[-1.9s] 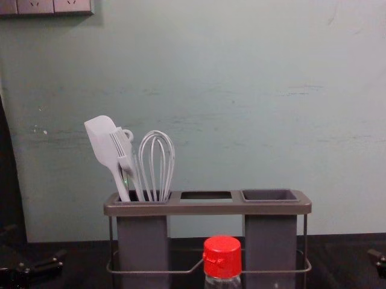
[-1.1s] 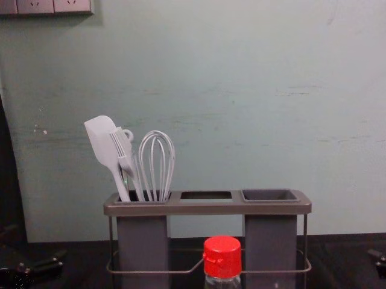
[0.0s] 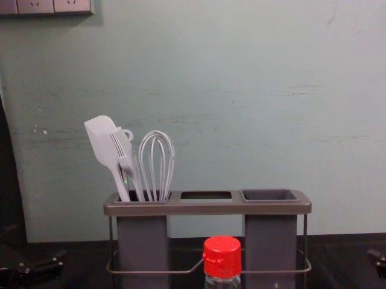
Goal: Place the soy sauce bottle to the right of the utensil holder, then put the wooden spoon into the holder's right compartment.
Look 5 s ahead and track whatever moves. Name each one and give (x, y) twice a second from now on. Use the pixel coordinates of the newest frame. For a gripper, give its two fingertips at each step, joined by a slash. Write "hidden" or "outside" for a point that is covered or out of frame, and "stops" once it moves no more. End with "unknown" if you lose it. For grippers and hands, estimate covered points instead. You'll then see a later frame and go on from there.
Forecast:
robot's right gripper: (373, 257)/outside (373, 257)/outside (373, 257)/outside (377, 249)/outside outside outside outside/(336, 236) outside/(269, 240) (214, 285)/(238, 239) (199, 282)/(225, 239) (201, 278)/(223, 240)

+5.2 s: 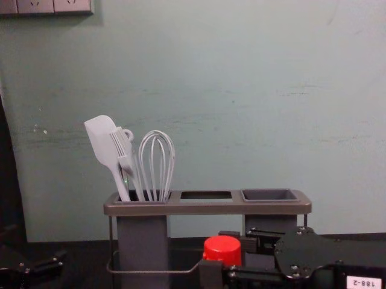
soy sauce bottle with red cap: (223, 264) (238, 254) (300, 243) (374, 237) (372, 236) (356, 238) (340, 239) (334, 241) stops
robot's right gripper: (203, 274)/(221, 243) (209, 264)/(219, 247) (279, 209)/(288, 194) outside (363, 182)/(373, 174) (339, 186)/(350, 179) (329, 195)/(339, 188) (323, 199)/(334, 192) (320, 199)/(336, 189) (315, 203)/(343, 186) (322, 194)/(351, 176)

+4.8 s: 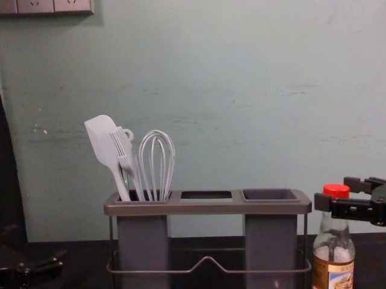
robot's right gripper: (317, 202)/(345, 184) (334, 177)/(363, 158) (329, 192)/(356, 166) outside outside outside outside outside outside outside outside

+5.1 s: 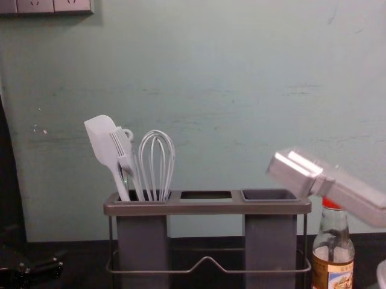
wooden spoon: hidden (280, 256) (286, 158) (283, 99) (265, 98) (247, 96) (244, 107) (244, 119) (255, 124) (268, 127) (277, 142)
robot's right gripper: outside (248, 271)/(278, 240) (247, 98)/(281, 77) (233, 34)/(269, 18) (221, 43)/(255, 26) (207, 59)/(239, 41) (201, 70)/(231, 52) (203, 83)/(233, 65) (214, 87)/(243, 68) (236, 89)/(264, 68) (253, 102)/(280, 80)

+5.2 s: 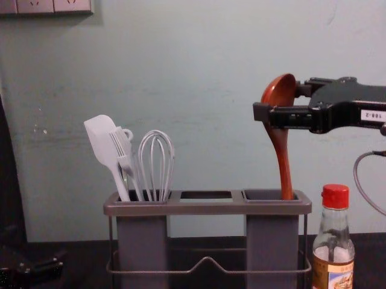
wooden spoon: (281, 149) (274, 176) (271, 190) (267, 196) (260, 198) (253, 199) stops
robot's right gripper: (258, 112)/(285, 90) (255, 138)/(282, 116) (249, 155)/(276, 134) (248, 157)/(276, 135) (247, 158)/(279, 132) (290, 147)/(332, 123) (346, 213)/outside (366, 251)/outside (362, 257)/outside stops

